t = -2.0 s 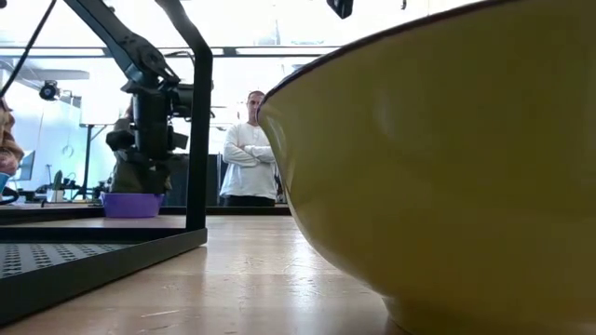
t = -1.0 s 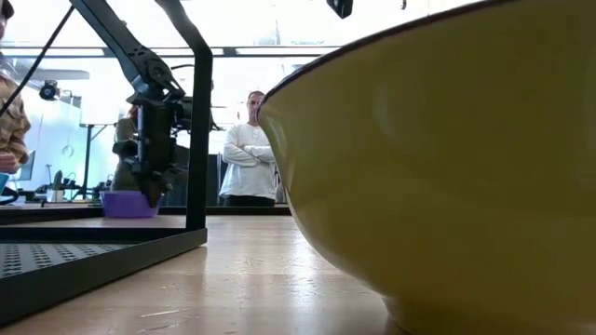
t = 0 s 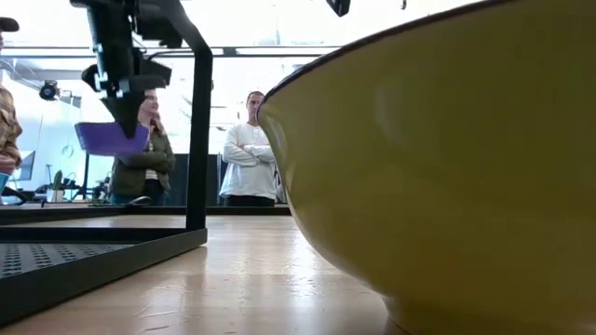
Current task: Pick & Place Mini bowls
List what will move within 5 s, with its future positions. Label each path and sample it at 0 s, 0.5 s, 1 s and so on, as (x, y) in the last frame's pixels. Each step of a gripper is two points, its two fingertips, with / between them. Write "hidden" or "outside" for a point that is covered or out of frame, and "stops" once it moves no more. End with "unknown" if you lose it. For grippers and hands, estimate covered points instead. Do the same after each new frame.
purple mini bowl: (112, 139) (111, 107) (97, 79) (61, 57) (30, 44) (20, 67) (9, 91) (4, 117) (4, 145) (4, 156) (4, 156)
robot's left gripper: (130, 131)/(130, 131) (139, 88)/(139, 88) (110, 54)/(110, 54) outside outside outside outside outside outside outside (84, 8)/(84, 3)

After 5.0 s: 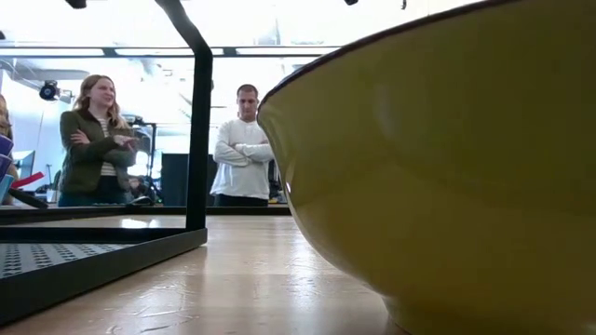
robot's left gripper: (84, 8)/(84, 3) outside outside outside stops
robot's right gripper: outside (359, 5)/(358, 10) (400, 51)/(402, 54) (438, 94)/(442, 95) (491, 131)/(496, 131) (520, 171)/(525, 171) (508, 183)/(513, 183) (507, 194)/(512, 194) (515, 199)/(520, 199) (533, 211)/(538, 211) (505, 190)/(505, 190)

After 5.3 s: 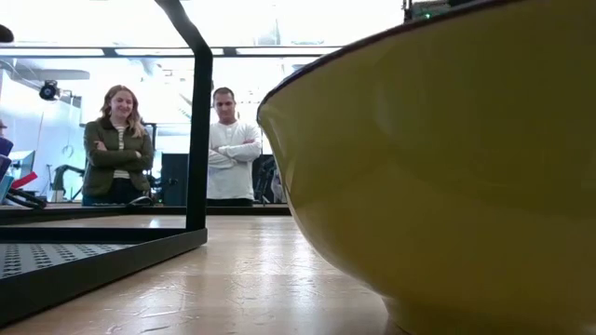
blue mini bowl: hidden hidden hidden hidden (296, 79) (292, 78) (290, 79) (289, 80) (287, 78) (283, 81) (255, 76)
robot's left gripper: outside outside (183, 23)/(193, 20) (215, 36)/(225, 31) (239, 54)/(249, 48) (251, 64)/(262, 58) (256, 77)/(266, 72) (259, 77)/(260, 77) (260, 77)/(260, 77) (258, 79)/(258, 79) (236, 94)/(236, 94)
robot's right gripper: (474, 150)/(474, 150) (386, 127)/(386, 127) (336, 108)/(336, 108) (319, 93)/(319, 93) (310, 88)/(310, 88) (308, 87)/(308, 87) (307, 86)/(307, 86) (306, 84)/(306, 84) (308, 85)/(305, 83) (310, 85)/(299, 78) (313, 56)/(304, 54)

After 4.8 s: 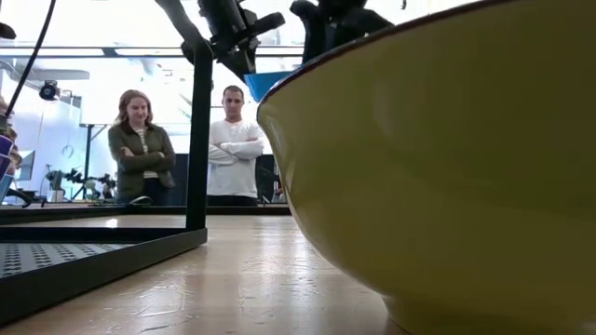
blue mini bowl: (278, 87) (220, 58) (161, 28) (112, 35) (69, 68) (26, 101) (8, 123) (6, 132) (6, 159) (6, 167) (6, 170)
robot's left gripper: (250, 86)/(250, 86) (211, 91)/(211, 91) (171, 51)/(171, 51) (86, 46)/(86, 46) (20, 82)/(19, 82) outside outside outside outside (19, 122)/outside (69, 91)/(60, 76)
robot's right gripper: (310, 77)/(301, 72) (324, 21)/(319, 22) outside outside outside outside outside outside outside outside (374, 36)/(373, 42)

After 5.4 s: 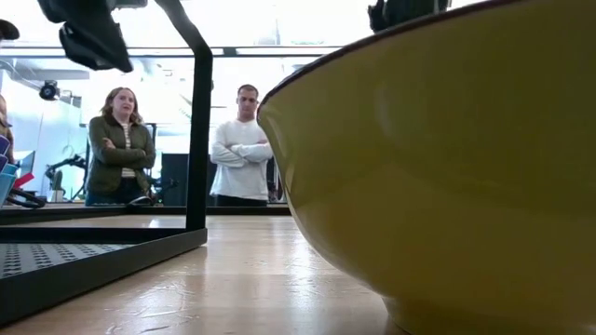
purple mini bowl: hidden hidden hidden hidden hidden hidden hidden (294, 99) (282, 96) (275, 93) (271, 92)
robot's left gripper: (129, 67)/(126, 56) (159, 46)/(159, 37) (166, 44)/(166, 35) (167, 45)/(168, 37) (168, 46)/(168, 38) (169, 46)/(170, 39) (179, 52)/(181, 47) (214, 50)/(219, 49) (237, 58)/(243, 56) (247, 73)/(254, 72) (246, 76)/(250, 76)
robot's right gripper: (391, 90)/(395, 94) (413, 145)/(419, 148) (427, 185)/(435, 188) (419, 198)/(427, 201) (423, 205)/(430, 207) (413, 200)/(413, 200) (347, 119)/(347, 119) (317, 94)/(317, 94) (299, 93)/(299, 93) (294, 88)/(294, 88) (291, 84)/(291, 84)

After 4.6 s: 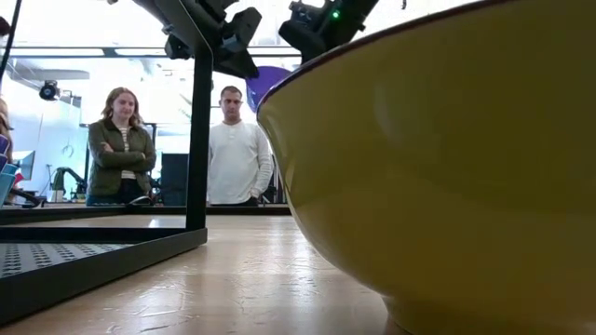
purple mini bowl: (275, 92) (270, 92) (262, 91) (251, 86) (192, 58) (80, 23) (28, 15) (6, 22) (5, 55) (5, 86) (6, 111)
robot's left gripper: (246, 74)/(253, 73) (247, 76)/(248, 76) (247, 78)/(247, 78) (240, 76)/(240, 76) (196, 71)/(196, 71) (112, 47)/(112, 47) (43, 30)/(43, 29) outside outside outside outside
robot's right gripper: (294, 88)/(294, 88) (291, 85)/(291, 85) (289, 84)/(291, 85) (284, 55)/(291, 60) (307, 3)/(312, 12) outside/(328, 1) outside stops

